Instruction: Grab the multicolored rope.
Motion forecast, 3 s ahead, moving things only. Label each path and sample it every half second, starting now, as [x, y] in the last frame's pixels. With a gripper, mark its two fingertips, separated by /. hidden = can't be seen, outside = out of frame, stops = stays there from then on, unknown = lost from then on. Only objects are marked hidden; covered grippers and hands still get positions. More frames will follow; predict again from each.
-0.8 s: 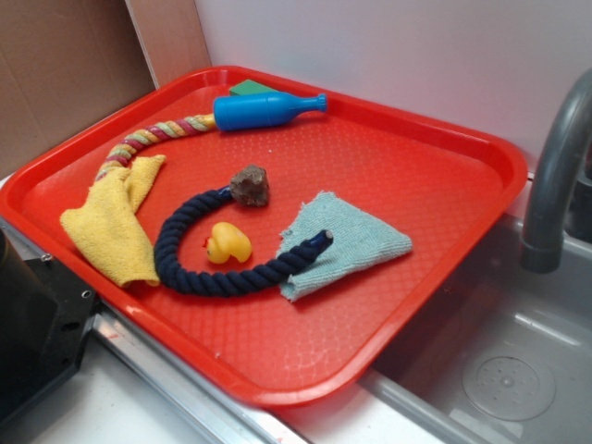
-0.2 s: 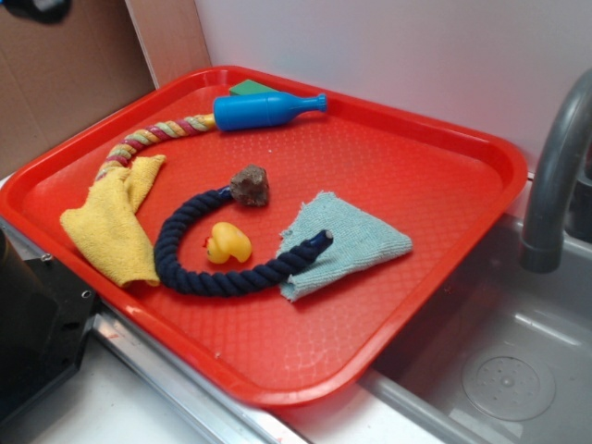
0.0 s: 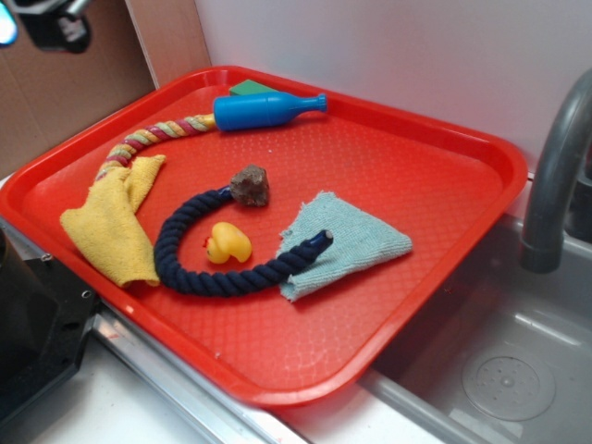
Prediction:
multicolored rope: [132, 144] [132, 144] [132, 144] [132, 144] [131, 144] [123, 125] [118, 114]
yellow cloth: [112, 222] [112, 222] [112, 222] [113, 222] [114, 222] [93, 223] [80, 224]
robot's right gripper: [16, 59]/[78, 63] [69, 101]/[127, 98] [76, 162]/[132, 161] [95, 186]/[149, 183] [112, 187]/[148, 185] [101, 185]/[125, 186] [105, 73]/[130, 82]

